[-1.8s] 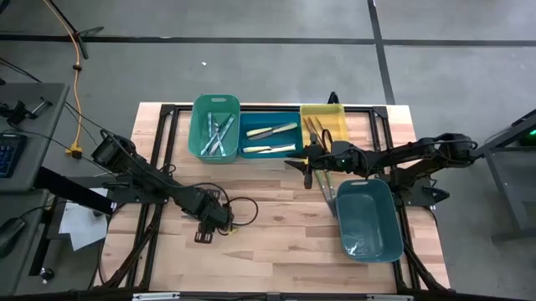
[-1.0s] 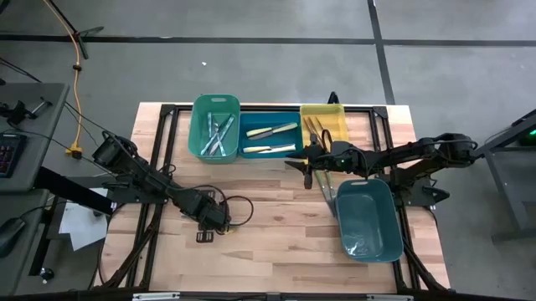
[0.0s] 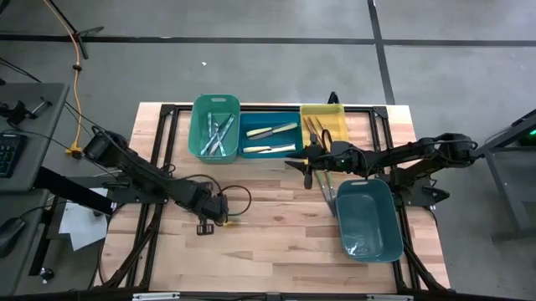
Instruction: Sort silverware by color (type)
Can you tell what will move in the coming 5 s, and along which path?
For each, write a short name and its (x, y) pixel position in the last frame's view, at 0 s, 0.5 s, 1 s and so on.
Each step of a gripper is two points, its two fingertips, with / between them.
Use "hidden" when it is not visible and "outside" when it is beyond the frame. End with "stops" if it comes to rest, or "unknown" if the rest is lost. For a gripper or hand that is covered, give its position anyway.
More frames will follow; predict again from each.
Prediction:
green-handled knife: (214, 219) (213, 219) (212, 218) (211, 217) (211, 217) (211, 215) (218, 202) (234, 169) (235, 162) (243, 164) (252, 165)
robot's left gripper: (211, 212)/(211, 212) (214, 211)/(214, 214) (214, 212)/(213, 223) (214, 214)/(214, 215) (214, 213)/(214, 215) (215, 209)/(215, 210) (224, 194)/(224, 196) (240, 161)/(241, 162) (238, 157)/(238, 158) (245, 159)/(245, 160) (255, 163)/(256, 164)
robot's right gripper: (284, 162)/(285, 157) (284, 162)/(285, 157) (284, 162)/(285, 157) (284, 162)/(285, 157) (284, 162)/(285, 157) (284, 162)/(285, 157) (284, 162)/(285, 157) (284, 160)/(285, 155) (284, 159)/(284, 153) (279, 159)/(280, 152) (255, 166)/(256, 153)

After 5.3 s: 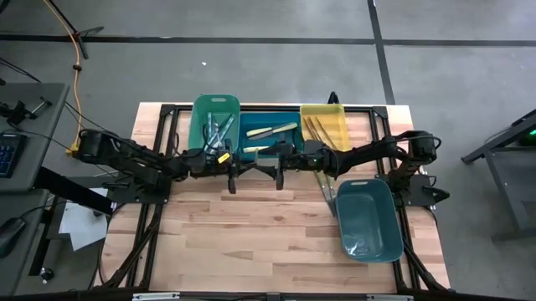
green-handled knife: (255, 165) (256, 165) (260, 163) (270, 159) (275, 158) (275, 158) (299, 177) (341, 208) (372, 232) (365, 227) (362, 222)
robot's left gripper: (256, 163)/(257, 164) (258, 163)/(258, 165) (257, 158)/(258, 166) (246, 155)/(247, 163) (237, 153)/(238, 161) stops
robot's right gripper: (254, 167)/(255, 153) (254, 161)/(255, 154) (255, 159)/(256, 157) (268, 156)/(268, 153) (273, 154)/(273, 151) (272, 154)/(273, 151) (279, 168)/(280, 165) (336, 186)/(338, 183) (359, 215)/(362, 214) (350, 216)/(356, 213) (350, 214)/(358, 209)

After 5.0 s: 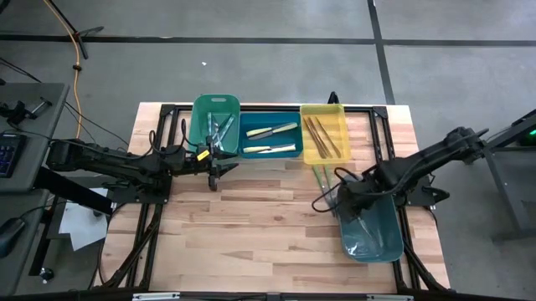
green-handled knife: (324, 191) (324, 191) (324, 191) (324, 191) (324, 191) (324, 191) (322, 188) (311, 192) (293, 200) (284, 204) (284, 204)
green-handled knife: (331, 191) (331, 191) (331, 191) (331, 191) (331, 191) (331, 191) (330, 191) (327, 192) (321, 195) stops
robot's right gripper: (350, 214)/(358, 209) (322, 174)/(330, 168) (319, 176)/(325, 169) (322, 188)/(328, 181) (320, 189)/(327, 183) (321, 188)/(324, 185) (320, 187)/(322, 186) (307, 191)/(308, 190) (288, 196)/(289, 196) (276, 197)/(276, 197) (276, 204)/(279, 196)

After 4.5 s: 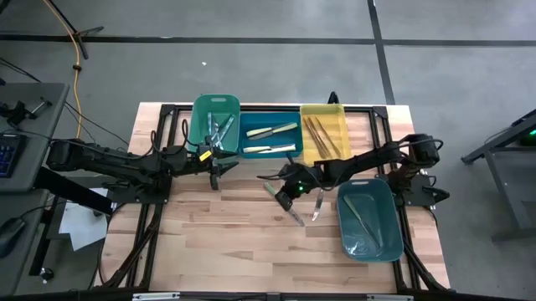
green-handled knife: (284, 204) (284, 204) (284, 204) (284, 204) (289, 200) (289, 200) (289, 200) (289, 199) (277, 194) (262, 188) (259, 190)
robot's left gripper: (237, 155)/(239, 163) (237, 154)/(239, 162) (237, 154)/(239, 162) (237, 154)/(239, 162) (237, 154)/(239, 162) (237, 154)/(239, 162) (237, 154)/(239, 162) (237, 156)/(239, 163) (230, 154)/(231, 163) (219, 152)/(219, 160) (220, 150)/(220, 158)
robot's right gripper: (276, 197)/(276, 197) (276, 204)/(279, 196) (277, 204)/(282, 196) (281, 204)/(286, 197) (285, 200)/(286, 199) (285, 200)/(286, 198) (285, 200)/(286, 198) (282, 200)/(283, 198) (270, 196)/(271, 194) (266, 185)/(266, 185) (256, 186)/(257, 184)

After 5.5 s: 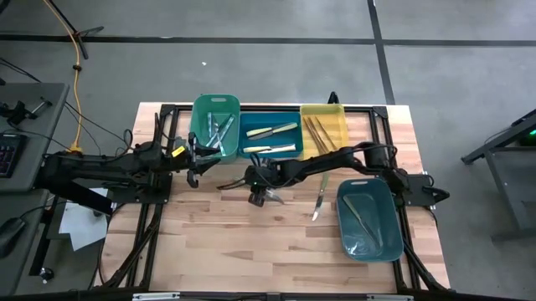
green-handled knife: (260, 191) (260, 190) (260, 190) (260, 190) (261, 190) (271, 191) (273, 192) stops
robot's left gripper: (221, 151)/(221, 159) (221, 151)/(221, 159) (221, 151)/(221, 159) (221, 151)/(221, 159) (221, 151)/(221, 159) (221, 151)/(221, 159) (221, 151)/(221, 159) (221, 151)/(221, 159) (235, 163)/(235, 163) (251, 186)/(251, 186) (253, 185)/(253, 185)
robot's right gripper: (251, 187)/(254, 180) (253, 192)/(256, 185) (259, 192)/(260, 190) (261, 193)/(261, 192) (261, 193)/(261, 192) (268, 193)/(269, 191) (273, 193)/(273, 192) (272, 191)/(272, 191) (285, 186)/(286, 183) stops

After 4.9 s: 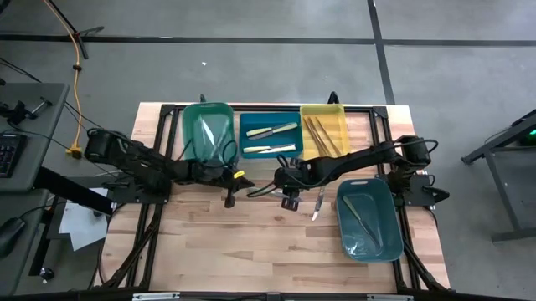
robot's left gripper: (254, 186)/(254, 186) (253, 187)/(253, 187) (257, 186)/(257, 186) (259, 187)/(259, 187) (264, 209)/(264, 209) (259, 190)/(259, 190) (253, 186)/(253, 186) stops
robot's right gripper: (283, 189)/(284, 186) (284, 189)/(285, 186) (290, 183)/(291, 179) (291, 185)/(292, 181) (294, 184)/(295, 181) (296, 180)/(297, 177) (298, 180)/(299, 177) (299, 183)/(300, 180) (297, 199)/(298, 196) (292, 197)/(294, 188) (291, 201)/(294, 193)

